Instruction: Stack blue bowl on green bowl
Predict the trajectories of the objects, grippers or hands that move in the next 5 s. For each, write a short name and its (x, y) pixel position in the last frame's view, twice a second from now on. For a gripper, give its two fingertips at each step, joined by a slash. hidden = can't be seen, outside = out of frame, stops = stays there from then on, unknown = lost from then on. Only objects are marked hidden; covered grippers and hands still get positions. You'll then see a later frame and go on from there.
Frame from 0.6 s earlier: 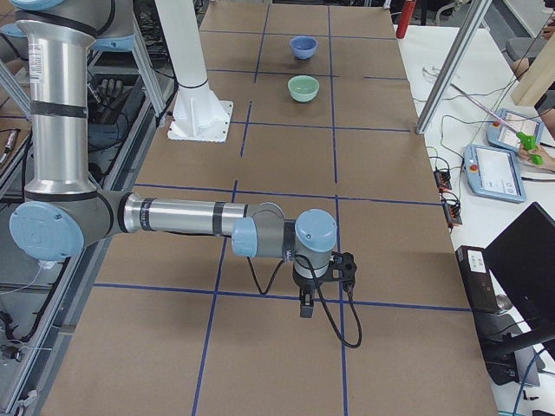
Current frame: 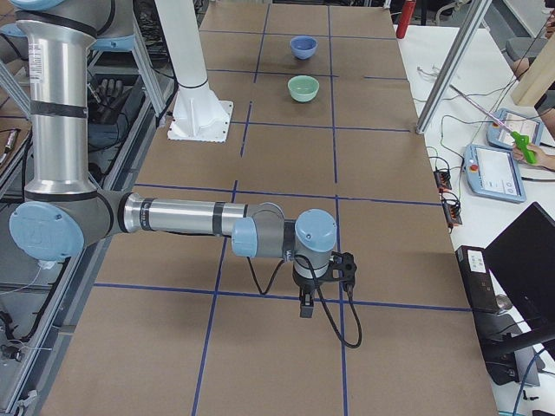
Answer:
blue bowl: (304, 47) (304, 47) (304, 47) (304, 47) (304, 47) (299, 42) (298, 22) (299, 32) (299, 45) (301, 56) (303, 67)
left gripper: outside outside outside (302, 34)/(302, 31) (300, 42)/(300, 39) (299, 36)/(299, 33) (298, 17)/(298, 15) (297, 26)/(297, 23) (296, 38)/(296, 35) (297, 49)/(297, 47) (299, 60)/(299, 58)

